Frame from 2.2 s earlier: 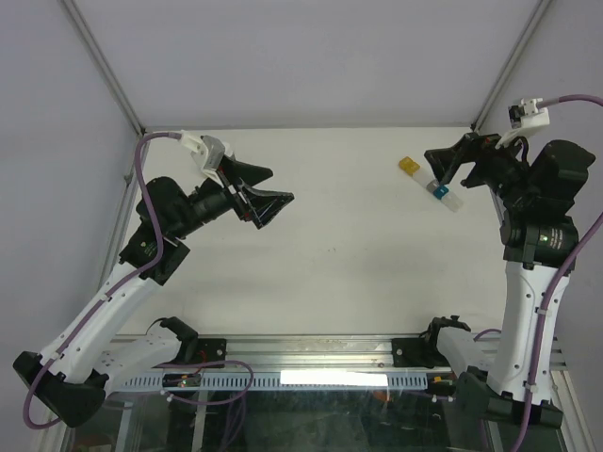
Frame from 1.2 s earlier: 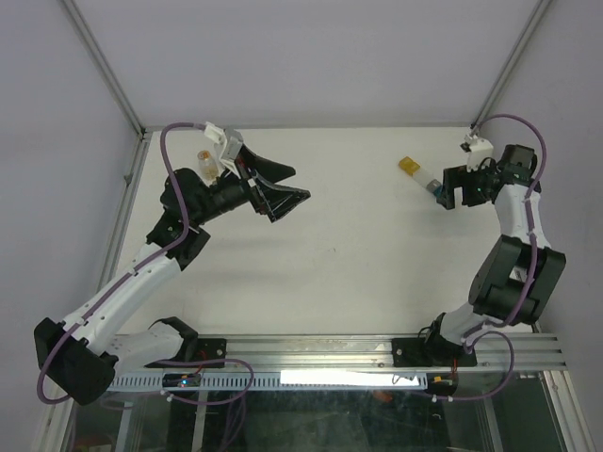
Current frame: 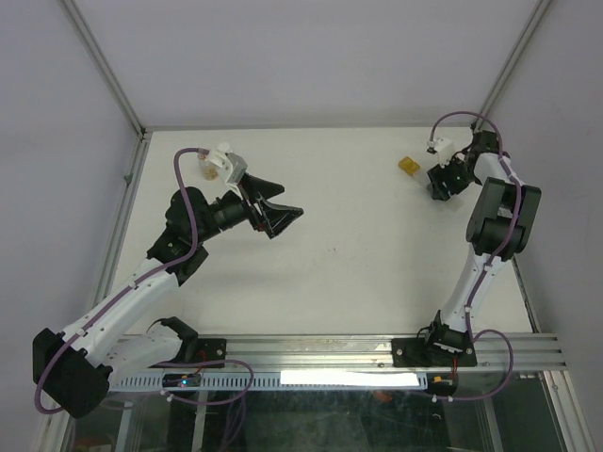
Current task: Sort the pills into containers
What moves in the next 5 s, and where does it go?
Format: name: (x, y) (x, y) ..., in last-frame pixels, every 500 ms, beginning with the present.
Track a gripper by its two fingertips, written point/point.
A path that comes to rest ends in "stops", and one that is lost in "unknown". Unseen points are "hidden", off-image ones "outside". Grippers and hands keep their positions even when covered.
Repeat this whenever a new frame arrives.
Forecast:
pill organizer with coloured lids: (431, 185) (407, 202) (369, 238) (353, 261) (347, 274) stops
robot's left gripper: (283, 187)/(302, 209) (283, 193)/(301, 216) (300, 227)/(310, 261) (304, 253)/(311, 291) (314, 257)/(320, 293) (326, 257)/(330, 291) (332, 259)/(335, 286) (334, 266)/(335, 285) stops
robot's right gripper: (434, 197)/(446, 187) (426, 207)/(433, 199) (380, 249)/(382, 237) (364, 284)/(360, 264) (359, 278)/(356, 249) (357, 287)/(350, 257) (354, 283)/(350, 257) (352, 283)/(349, 264) (351, 282)/(349, 268) (352, 281)/(350, 268) (352, 278)/(352, 263)

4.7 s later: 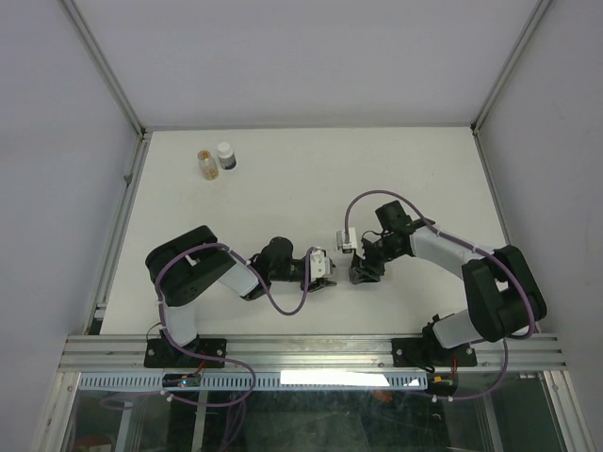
robot's left gripper: (336, 270)/(336, 283) (336, 270)/(336, 283) (336, 270)/(337, 283) (338, 269)/(338, 283) (344, 255)/(344, 279) (339, 236)/(345, 266) (268, 188)/(284, 194) (216, 142)/(240, 134) (191, 150)/(218, 148) (191, 159)/(216, 157) (195, 164)/(215, 162)
robot's right gripper: (352, 281)/(351, 269) (352, 272)/(353, 255) (354, 258)/(357, 248) (354, 256)/(359, 244) (365, 242)/(372, 225) (368, 247)/(373, 226) (363, 243)/(365, 217) (363, 246)/(368, 223) stops

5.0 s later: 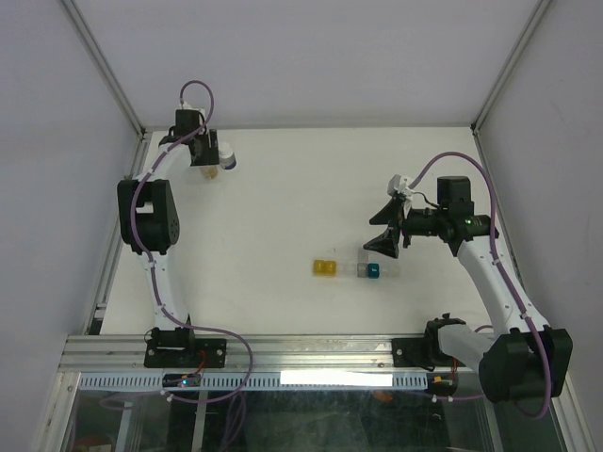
clear pill bottle with gold cap: (207, 165) (207, 165) (207, 173) (238, 179) (318, 220) (324, 227) stops
robot's left gripper: (195, 163)/(215, 162) (199, 167)/(217, 165) (201, 168)/(215, 166) (229, 178)/(245, 177) (311, 215)/(325, 221) (316, 223)/(331, 229) (319, 224)/(334, 230) (320, 223)/(341, 231) (311, 205)/(338, 219) (292, 222)/(312, 248) (310, 210)/(322, 241)
robot's right gripper: (364, 245)/(369, 222) (364, 245)/(369, 222) (364, 245)/(370, 222) (364, 246)/(369, 222) (367, 243)/(373, 219) (372, 237)/(380, 215) (372, 236)/(381, 214) (373, 235)/(381, 214) (372, 241)/(379, 218) (364, 249)/(368, 220) (365, 252)/(369, 222)

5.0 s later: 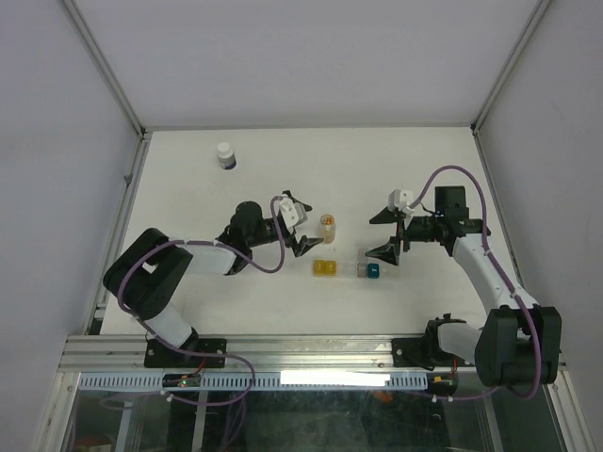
clear pill bottle with gold cap: (326, 229) (326, 229) (329, 227) (334, 231) (348, 236) (352, 232) (352, 229) (352, 227) (353, 228) (358, 237) (362, 249)
robot's left gripper: (312, 209)/(324, 239) (328, 209)/(334, 232) (332, 216)/(336, 227) (335, 214)/(339, 223) (346, 220)/(352, 226) (347, 217)/(354, 223) (348, 216)/(355, 221) (348, 214)/(355, 219) (341, 209)/(354, 224) (333, 218)/(341, 254) (346, 226)/(349, 258)
robot's right gripper: (365, 252)/(369, 222) (365, 252)/(369, 222) (366, 254)/(369, 224) (362, 253)/(365, 224) (351, 251)/(352, 222) (342, 248)/(345, 223) (339, 245)/(344, 221) (338, 241)/(342, 224) (341, 244)/(342, 230) (348, 256)/(346, 239) (351, 266)/(348, 247)

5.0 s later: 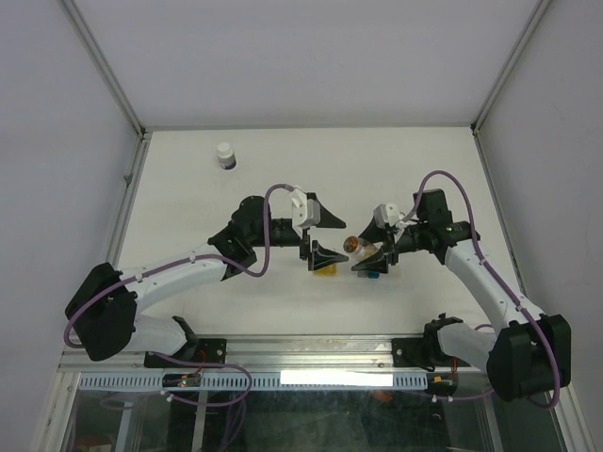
clear pill bottle with gold cap: (362, 250) (362, 250) (362, 250) (362, 245) (362, 241) (363, 237) (363, 237) (364, 240) stops
robot's left gripper: (346, 226)/(349, 257) (350, 229)/(352, 254) (354, 235)/(356, 258) (357, 238)/(358, 252) (352, 232)/(360, 240) (350, 228)/(363, 237) (335, 219)/(353, 240) (334, 224)/(339, 264) (356, 222)/(355, 252) (359, 222)/(357, 251) (360, 225)/(359, 248)
robot's right gripper: (351, 266)/(348, 248) (351, 267)/(348, 248) (351, 267)/(348, 248) (351, 266)/(348, 247) (351, 259)/(350, 241) (352, 254)/(352, 236) (353, 252)/(353, 235) (354, 257)/(353, 239) stops

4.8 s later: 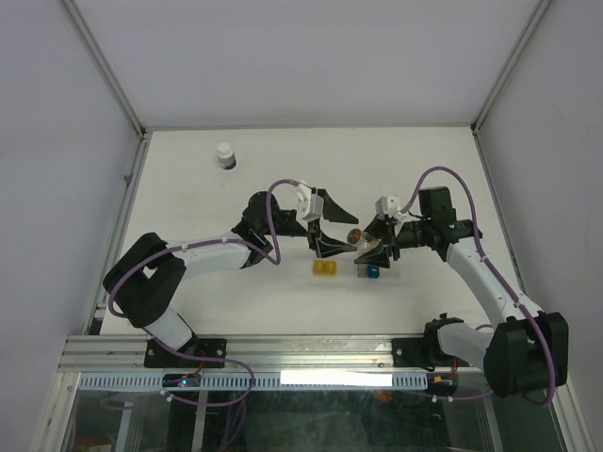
robot's left gripper: (359, 223)/(358, 248) (361, 232)/(360, 244) (361, 231)/(365, 242) (355, 227)/(364, 233) (351, 226)/(361, 230) (337, 220)/(358, 228) (332, 216)/(345, 253) (353, 221)/(352, 257) (361, 228)/(359, 254) (363, 229)/(361, 252) (365, 234)/(363, 248)

